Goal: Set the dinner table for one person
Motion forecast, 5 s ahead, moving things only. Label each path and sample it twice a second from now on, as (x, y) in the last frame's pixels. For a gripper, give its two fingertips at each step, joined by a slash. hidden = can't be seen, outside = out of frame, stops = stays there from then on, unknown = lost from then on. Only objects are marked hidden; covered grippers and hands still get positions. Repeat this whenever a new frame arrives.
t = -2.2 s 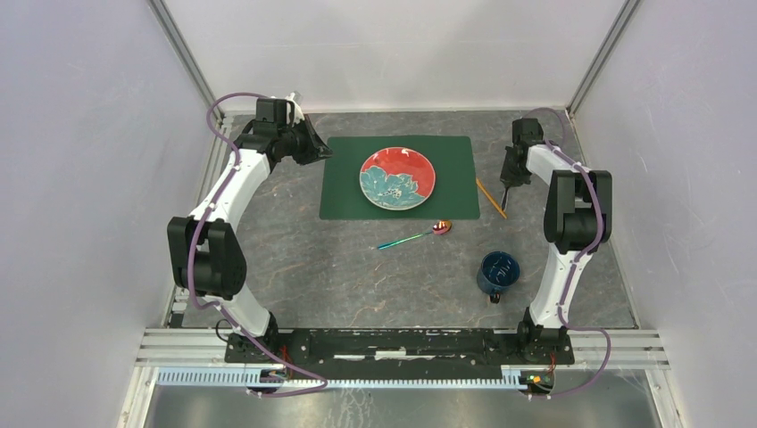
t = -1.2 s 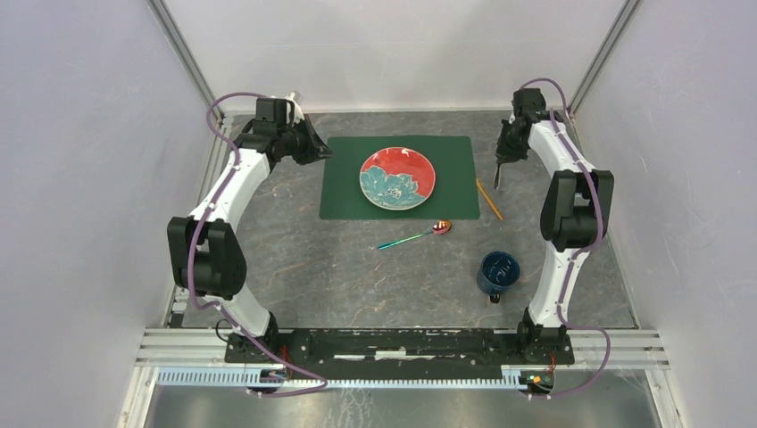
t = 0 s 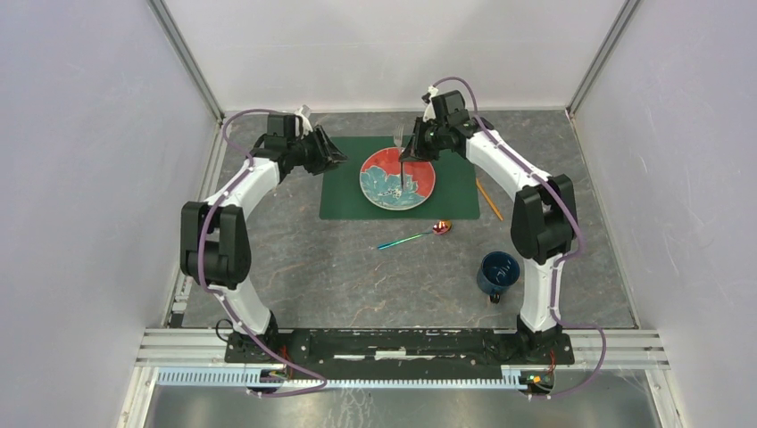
silver fork: (400, 160) (389, 163) (384, 164) (382, 163) (381, 162) (382, 163) (381, 164) (381, 165) (378, 164) (355, 157) (328, 149)
robot's left gripper: (339, 164)/(348, 159) (357, 154)/(364, 149) (367, 155)/(374, 150) (372, 158)/(379, 153) (374, 163)/(381, 159) (377, 156)/(384, 152) (382, 150)/(384, 148) (386, 149)/(386, 149) (385, 149)/(385, 149) (345, 157)/(345, 157) (335, 134)/(335, 134)
robot's right gripper: (401, 159)/(401, 159) (390, 165)/(390, 165) (384, 166)/(384, 166) (381, 162)/(381, 162) (381, 162)/(381, 162) (382, 161)/(382, 161) (381, 160)/(381, 160) (381, 162)/(381, 162) (372, 161)/(388, 166) (390, 157)/(410, 164) (414, 146)/(434, 154)

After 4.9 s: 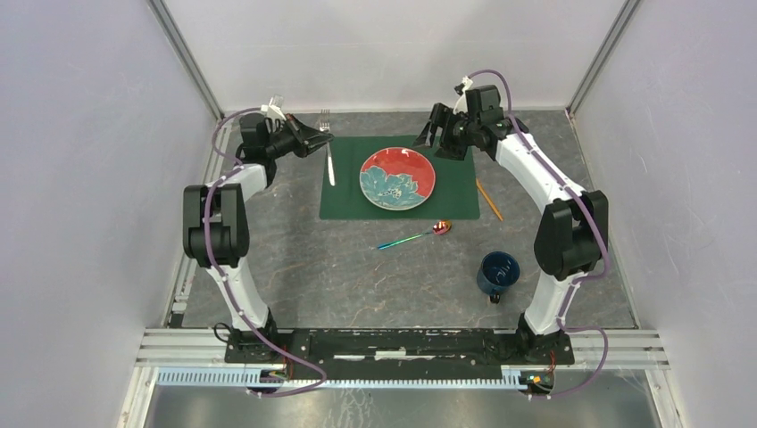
silver fork: (328, 148) (332, 156) (335, 164) stops
robot's left gripper: (333, 136)/(333, 136) (339, 135)/(339, 135) (340, 153)/(340, 153) (340, 165)/(340, 165) (341, 154)/(341, 154) (346, 163)/(346, 163) (347, 167)/(347, 167) (347, 163)/(347, 163) (346, 167)/(348, 161) (344, 170)/(347, 161) (338, 163)/(343, 155)
robot's right gripper: (414, 145)/(434, 153) (428, 143)/(449, 152) (431, 141)/(452, 151) stops

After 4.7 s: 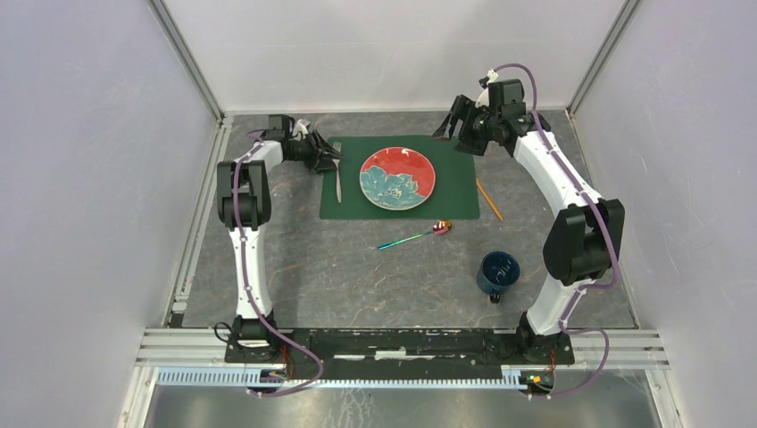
silver fork: (338, 173) (340, 170) (355, 174) stops
robot's left gripper: (341, 166)/(345, 158) (344, 164)/(349, 157) (359, 168)/(364, 163) (346, 169)/(351, 165) (350, 172)/(355, 170) (348, 174)/(352, 174) (347, 173)/(351, 173) (354, 175)/(358, 176) stops

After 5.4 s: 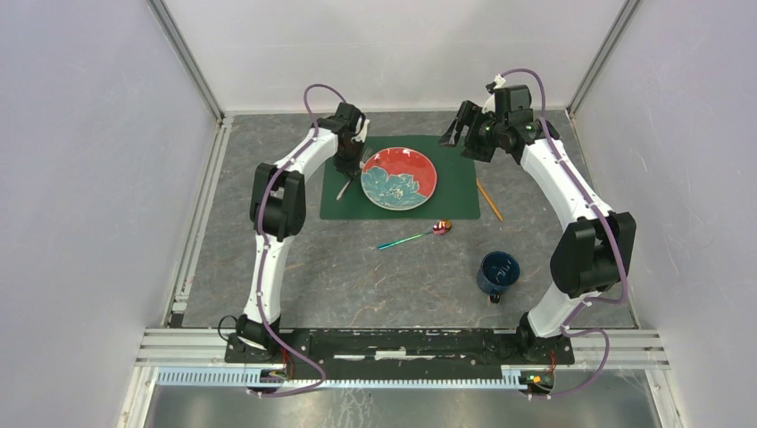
robot's left gripper: (354, 176)/(355, 177) (351, 175)/(352, 176) (345, 175)/(345, 175) (340, 174)/(340, 174) (332, 169)/(347, 170) (325, 155)/(342, 151) (315, 148)/(329, 142) (299, 128)/(312, 121) (338, 143)/(349, 136) (344, 144)/(355, 136) (343, 140)/(354, 132)
robot's right gripper: (440, 142)/(461, 153) (440, 145)/(461, 155) (441, 145)/(462, 155) (441, 146)/(463, 156) (441, 146)/(463, 156) (439, 148)/(460, 158) (437, 150)/(458, 160) (441, 158)/(463, 165) (447, 179)/(470, 184) (446, 204)/(469, 207) (431, 223)/(455, 224)

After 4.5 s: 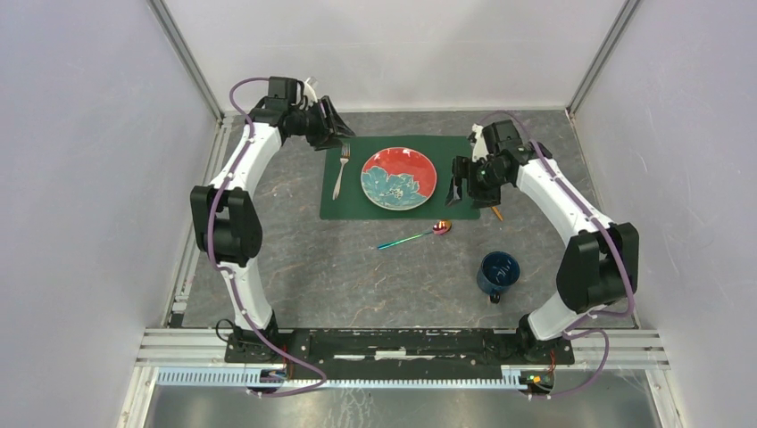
robot's left gripper: (344, 143)/(355, 136) (343, 140)/(354, 132) (341, 142)/(351, 134) (336, 139)/(346, 131) (334, 144)/(344, 136) (331, 144)/(341, 135) stops
robot's right gripper: (445, 204)/(469, 207) (431, 224)/(455, 225) (422, 233)/(446, 234) (397, 229)/(420, 228) (405, 233)/(430, 232) (419, 234)/(444, 232) (432, 229)/(457, 229) (436, 233)/(461, 235) (434, 238)/(458, 242) (436, 228)/(459, 235) (430, 224)/(453, 232)

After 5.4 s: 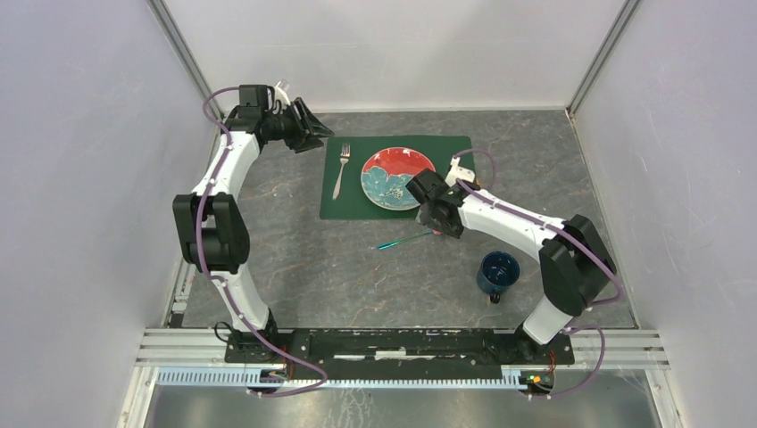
iridescent spoon: (415, 235) (415, 235) (415, 235) (415, 235) (415, 235) (416, 235) (416, 235) (425, 233) (434, 234) (442, 236) (446, 238)
robot's right gripper: (428, 221)/(450, 230) (429, 218)/(451, 227) (436, 221)/(457, 231) (439, 223)/(459, 234) (439, 225)/(459, 235) (436, 224)/(454, 233) (438, 226)/(453, 233) (446, 223)/(460, 231) (458, 222)/(467, 227) (464, 221)/(468, 223) (465, 218)/(468, 219)

